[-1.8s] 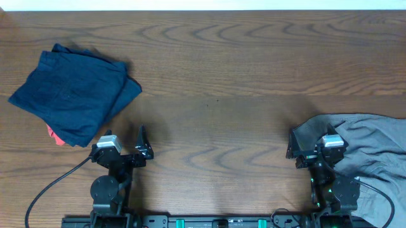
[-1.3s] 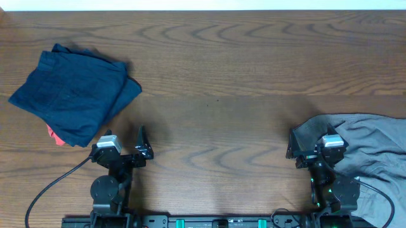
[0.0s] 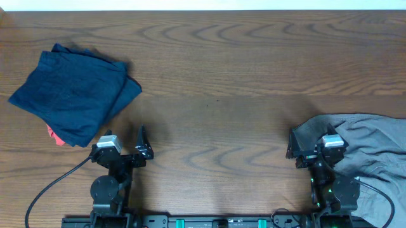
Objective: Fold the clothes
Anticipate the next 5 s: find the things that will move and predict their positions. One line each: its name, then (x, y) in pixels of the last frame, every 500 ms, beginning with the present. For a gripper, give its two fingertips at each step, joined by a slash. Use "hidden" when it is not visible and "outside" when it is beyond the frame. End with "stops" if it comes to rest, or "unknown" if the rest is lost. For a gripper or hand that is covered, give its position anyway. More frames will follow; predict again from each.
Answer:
grey shorts: (369, 161) (369, 161) (369, 161) (369, 161) (368, 158) (331, 137) (284, 111) (284, 111) (284, 111) (277, 106) (260, 95)
robot's left gripper: (112, 130)/(143, 127) (112, 130)/(143, 127) (119, 134)/(149, 132) (119, 134)/(150, 128) (124, 135)/(154, 128) (124, 133)/(154, 126) (124, 125)/(154, 119) (140, 106)/(168, 100) (180, 105)/(203, 101) (197, 89)/(199, 88) (161, 58)/(182, 47)
robot's right gripper: (291, 128)/(326, 125) (291, 128)/(325, 125) (288, 130)/(319, 130) (291, 110)/(322, 113) (296, 127)/(311, 130) (247, 101)/(247, 101) (217, 91)/(239, 85) (280, 106)/(309, 112) (294, 116)/(326, 124) stops

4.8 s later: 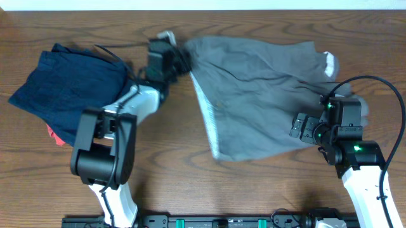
grey shorts: (266, 97) (258, 94) (258, 94) (259, 94) (265, 95) (272, 96) stops
robot's left gripper: (181, 51)/(188, 49) (168, 121)/(190, 107) (193, 137)/(218, 131) (206, 144)/(232, 143) stops
robot's right gripper: (294, 119)/(326, 127) (303, 116)/(335, 127) (313, 79)/(343, 89) (315, 66)/(335, 77) (320, 69)/(325, 72) (352, 44)/(352, 45) (355, 40)/(365, 47) (318, 60)/(324, 61) (333, 36)/(333, 36) (344, 31)/(361, 46) (346, 52)/(366, 63)

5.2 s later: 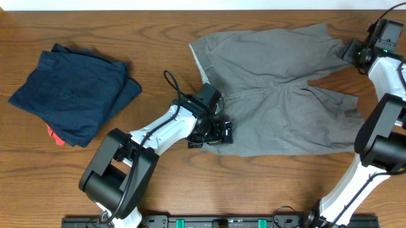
grey shorts: (273, 94) (272, 95) (267, 101) (265, 104) (265, 104) (265, 104) (265, 104) (261, 106) (251, 109) (258, 99) (255, 94)
robot's left gripper: (207, 146)/(233, 144) (207, 146)/(233, 144) (187, 153)/(214, 147) (170, 154)/(198, 144) (170, 156)/(197, 146) (180, 166)/(203, 153) (189, 158)/(189, 158) (186, 154)/(187, 154) (174, 167)/(175, 166) (170, 131)/(171, 130) (157, 85)/(157, 84)
robot's right gripper: (347, 49)/(363, 56) (351, 55)/(355, 57) (351, 76)/(363, 85) (349, 110)/(360, 121) (325, 148)/(335, 160) (321, 154)/(330, 166) (319, 162)/(328, 175) (329, 164)/(334, 172) (334, 167)/(334, 167) (362, 99)/(362, 99) (327, 56)/(327, 56)

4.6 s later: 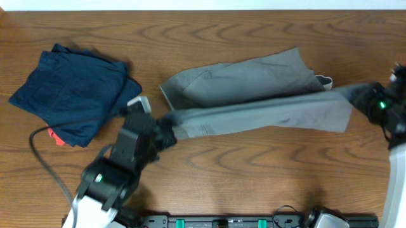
grey shorts: (260, 96) (254, 94) (251, 92) (251, 92) (251, 92) (251, 92) (250, 98) (257, 94) (249, 96) stops
robot's left gripper: (168, 120)/(169, 120) (153, 78)/(154, 77) (157, 77)/(167, 71) (171, 60)/(187, 57) (174, 68)/(190, 65) (187, 72)/(189, 71) (182, 82)/(183, 81) (177, 109)/(178, 109) (169, 97)/(170, 97) (158, 97)/(171, 89) (158, 115)/(175, 103)
robot's right gripper: (356, 88)/(356, 88) (326, 54)/(326, 54) (309, 54)/(309, 54) (306, 63)/(307, 64) (305, 65)/(306, 65) (305, 67)/(306, 68) (316, 65)/(316, 65) (334, 44)/(334, 44) (308, 47)/(308, 47) (297, 47)/(307, 50) (305, 81)/(316, 84)

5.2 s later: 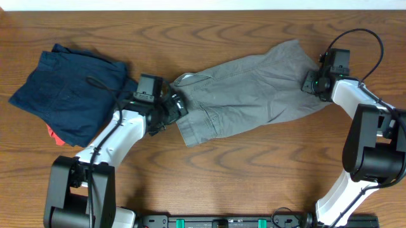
grey shorts: (249, 95) (253, 100) (243, 104) (227, 107) (208, 108) (218, 109) (225, 111) (230, 114) (234, 117) (237, 120) (243, 126)
robot's left gripper: (164, 122)/(187, 108) (173, 120)/(195, 111) (177, 124)/(178, 124) (167, 101)/(168, 101) (164, 102)/(165, 102) (166, 102)/(167, 101) (217, 101)/(218, 101) (230, 100)/(250, 99) (199, 66)/(217, 64) (195, 99)/(213, 97) (198, 136)/(211, 135)
robot's right gripper: (306, 84)/(317, 88) (308, 95)/(321, 100) (286, 100)/(290, 100) (216, 131)/(219, 129) (193, 127)/(198, 124) (264, 106)/(271, 105) (261, 125)/(268, 124) (263, 128)/(270, 128) (258, 94)/(266, 93) (251, 144)/(259, 143) (282, 96)/(292, 97)

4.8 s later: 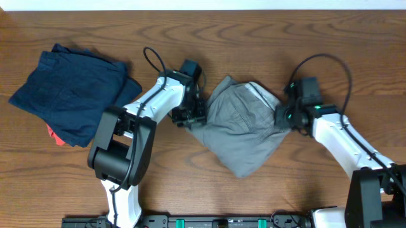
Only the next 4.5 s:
grey shorts: (241, 124) (246, 128) (247, 125) (247, 122) (247, 119) (250, 120) (252, 120) (252, 115) (124, 56) (71, 71)
robot's left gripper: (193, 127)/(206, 125) (188, 119)/(214, 117) (186, 113)/(212, 111) (185, 114)/(211, 112) (193, 100)/(220, 100) (212, 88)/(235, 94) (228, 106)/(245, 110) (235, 102)/(236, 102) (117, 50)/(117, 50) (43, 71)/(44, 70)
robot's right gripper: (277, 113)/(285, 114) (282, 103)/(292, 103) (246, 96)/(248, 95) (253, 91)/(255, 91) (257, 92)/(261, 92) (278, 132)/(285, 133) (283, 135)/(289, 137) (285, 130)/(293, 133) (291, 118)/(301, 121) (290, 118)/(300, 121)

